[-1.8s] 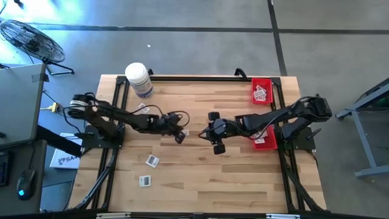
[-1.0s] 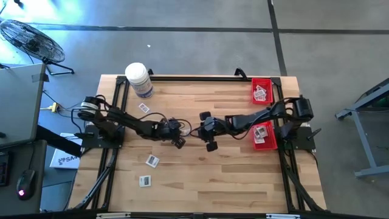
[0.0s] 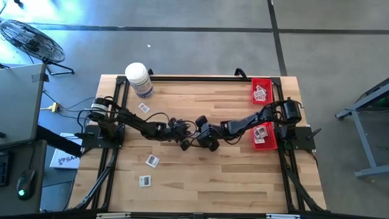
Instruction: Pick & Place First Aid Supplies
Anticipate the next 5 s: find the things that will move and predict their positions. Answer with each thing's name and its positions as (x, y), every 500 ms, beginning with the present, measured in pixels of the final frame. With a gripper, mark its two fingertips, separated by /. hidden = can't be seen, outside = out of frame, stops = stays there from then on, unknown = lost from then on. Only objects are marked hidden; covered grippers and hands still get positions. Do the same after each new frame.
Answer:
robot's left gripper: (188, 135)/(188, 135) (188, 135)/(188, 135) (188, 135)/(188, 135) (189, 136)/(189, 136) (182, 130)/(182, 130) (180, 122)/(180, 122) (180, 123)/(180, 123) (182, 126)/(182, 126) (181, 127)/(181, 127) (164, 113)/(164, 113) (149, 108)/(149, 108)
robot's right gripper: (198, 137)/(195, 133) (198, 142)/(196, 137) (199, 136)/(198, 131) (198, 135)/(199, 131) (198, 135)/(198, 135) (229, 113)/(229, 113) (260, 95)/(260, 95) (261, 97)/(261, 97) (263, 95)/(266, 92) (252, 90)/(255, 87) (230, 101)/(231, 99)

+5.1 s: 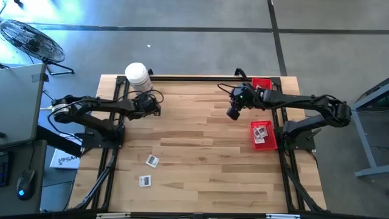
robot's left gripper: (148, 108)/(148, 108) (154, 110)/(154, 110) (170, 117)/(170, 117) (169, 114)/(169, 114) (167, 114)/(167, 114) (186, 122)/(186, 122) (190, 125)/(190, 125) (184, 113)/(184, 113) (180, 113)/(180, 113) (178, 113)/(178, 113) (176, 114)/(176, 114)
robot's right gripper: (229, 102)/(231, 99) (227, 105)/(229, 102) (219, 106)/(221, 103) (218, 110)/(219, 107) (214, 109)/(215, 106) (209, 123)/(209, 119) (199, 135)/(199, 132) (201, 138)/(198, 131) (201, 140)/(199, 133) (194, 143)/(192, 136) (194, 141)/(193, 135)

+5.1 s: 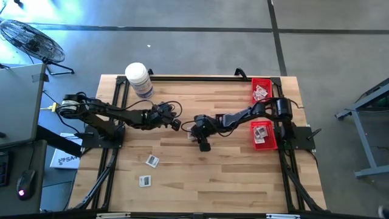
robot's right gripper: (194, 141)/(193, 136) (194, 136)/(194, 134) (194, 135)/(194, 135) (195, 135)/(195, 135) (192, 129)/(193, 124) (192, 131)/(193, 126) (194, 128)/(194, 127) (196, 121)/(196, 121) (256, 86)/(256, 86) (265, 91)/(266, 91) (259, 88)/(262, 85)

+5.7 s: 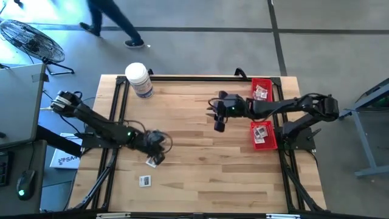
square white packet: (153, 161) (162, 155) (171, 149) (178, 145) (177, 144) (177, 143) (178, 142) hidden hidden hidden hidden
robot's left gripper: (165, 149)/(165, 149) (150, 161)/(152, 163) (163, 158)/(165, 161) (180, 142)/(181, 144) (167, 124)/(169, 127) (155, 119)/(158, 122) stops
robot's right gripper: (206, 114)/(207, 109) (206, 113)/(206, 109) (204, 121)/(204, 116) (203, 133)/(202, 128) (186, 150)/(184, 145) (179, 153)/(177, 148) (178, 150)/(176, 145) (181, 148)/(179, 143) (183, 142)/(183, 140) (184, 138)/(184, 138) (215, 125)/(215, 125)

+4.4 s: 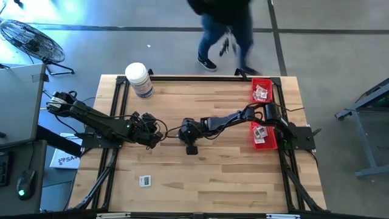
robot's left gripper: (154, 120)/(157, 122) (155, 121)/(158, 123) (158, 120)/(160, 122) (160, 117)/(163, 119) (160, 117)/(163, 120) (161, 118)/(164, 121) (161, 120)/(164, 122) stops
robot's right gripper: (182, 139)/(182, 139) (206, 128)/(206, 128) (246, 129)/(246, 129) (258, 133)/(258, 133) (256, 117)/(259, 115) (261, 96)/(263, 93) (265, 94)/(266, 90) (263, 93)/(264, 91) (263, 95)/(263, 94) (263, 97)/(263, 94) (266, 95)/(267, 92)

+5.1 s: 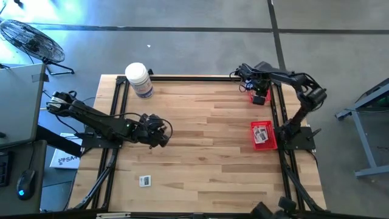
square white packet: (145, 181) (145, 181) (147, 180) (174, 158) (184, 150) (187, 147) (189, 145) (189, 145) (190, 143) (193, 139) (193, 138)
robot's left gripper: (164, 124)/(167, 127) (157, 168)/(158, 171) (138, 185)/(141, 187) (170, 160)/(172, 164) (185, 147)/(187, 150) (184, 145)/(185, 148) (177, 123)/(180, 126) stops
robot's right gripper: (266, 94)/(266, 92) (231, 99)/(231, 97) (215, 114)/(215, 111) (208, 133)/(207, 130) (195, 153)/(193, 148) (192, 152)/(190, 146) (194, 150)/(191, 144) (195, 148)/(195, 143) (195, 146)/(195, 144) (193, 143)/(193, 143) (195, 139)/(195, 139)

